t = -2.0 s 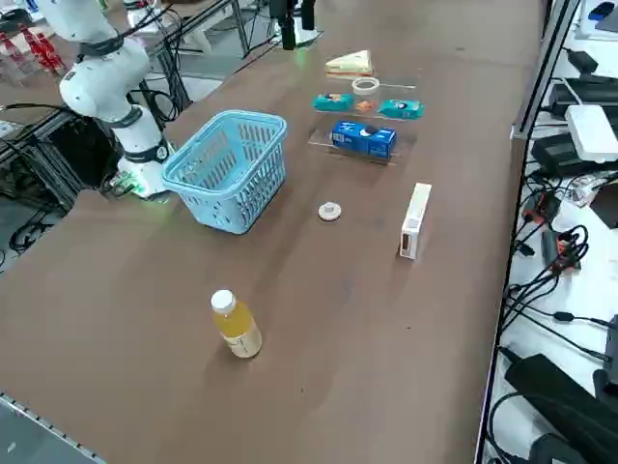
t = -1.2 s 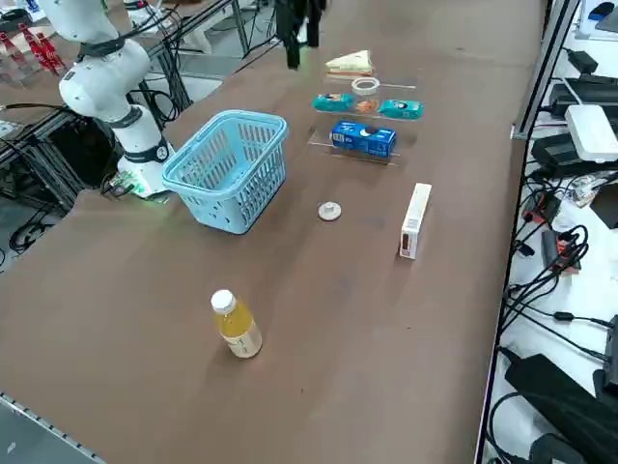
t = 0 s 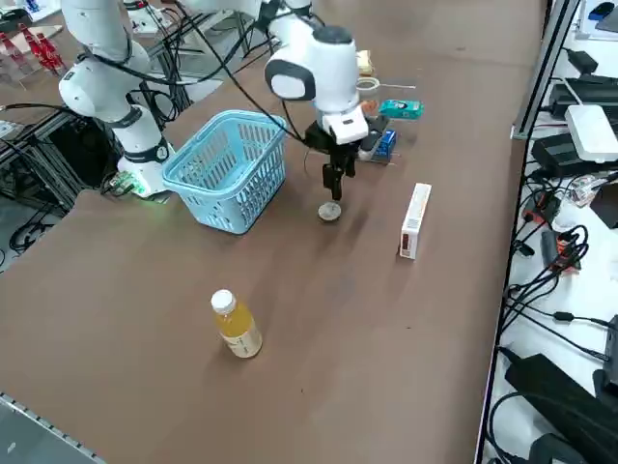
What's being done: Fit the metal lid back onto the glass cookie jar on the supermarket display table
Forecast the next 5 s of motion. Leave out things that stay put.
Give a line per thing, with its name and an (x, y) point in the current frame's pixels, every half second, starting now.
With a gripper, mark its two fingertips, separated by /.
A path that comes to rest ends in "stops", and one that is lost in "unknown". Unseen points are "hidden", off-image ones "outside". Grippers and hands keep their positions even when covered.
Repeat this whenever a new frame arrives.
round white lid: (329, 211) (329, 211) (329, 211) (329, 211) (329, 211) (331, 209) (333, 208) (338, 182) (346, 132) (354, 82) (358, 73)
black robot gripper: (337, 199)/(351, 177) (332, 205)/(346, 183) (328, 210)/(341, 188) (324, 214)/(337, 194) (323, 218)/(334, 198) (326, 215)/(335, 200) (330, 212)/(336, 201) (336, 186)/(341, 177) (343, 135)/(350, 128) (350, 85)/(359, 78) (354, 75)/(363, 69)

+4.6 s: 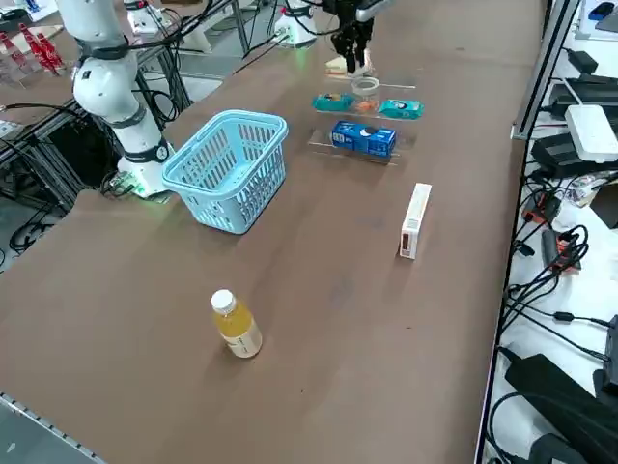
round white lid: (356, 70) (359, 74) (362, 79) (364, 82) (363, 79) (364, 81) stops
black robot gripper: (351, 72)/(361, 66) (354, 76)/(364, 70) (357, 80)/(367, 74) (359, 83)/(369, 77) (358, 80)/(368, 74) (359, 82)/(368, 76) stops

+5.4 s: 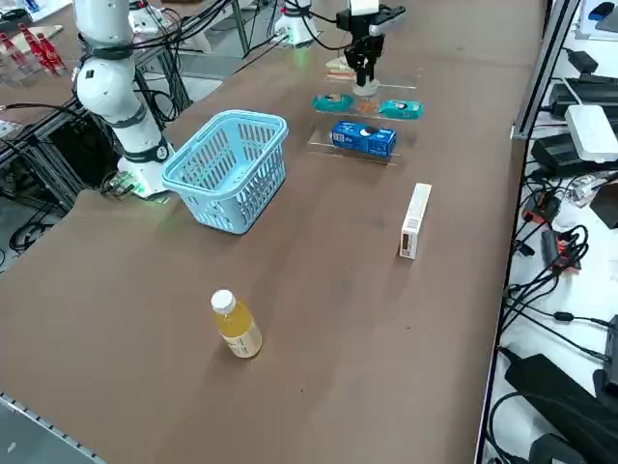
black robot gripper: (361, 86)/(371, 80) (361, 86)/(371, 81) (360, 87)/(371, 81) (359, 87)/(370, 81) (358, 87)/(370, 81) (355, 78)/(370, 71) (351, 60)/(370, 51) (332, 46)/(352, 34) (297, 34)/(318, 20) (271, 26)/(292, 8) (272, 23)/(292, 5)

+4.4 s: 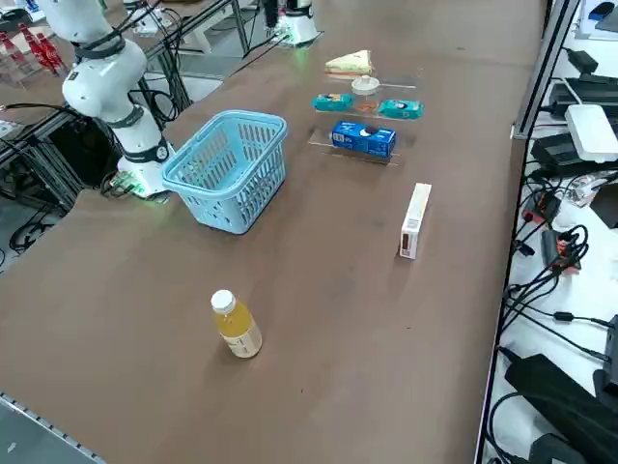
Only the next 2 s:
black robot gripper: (271, 26)/(292, 9) (272, 24)/(292, 6) (272, 21)/(292, 3) (274, 23)/(293, 5) (281, 35)/(298, 15)

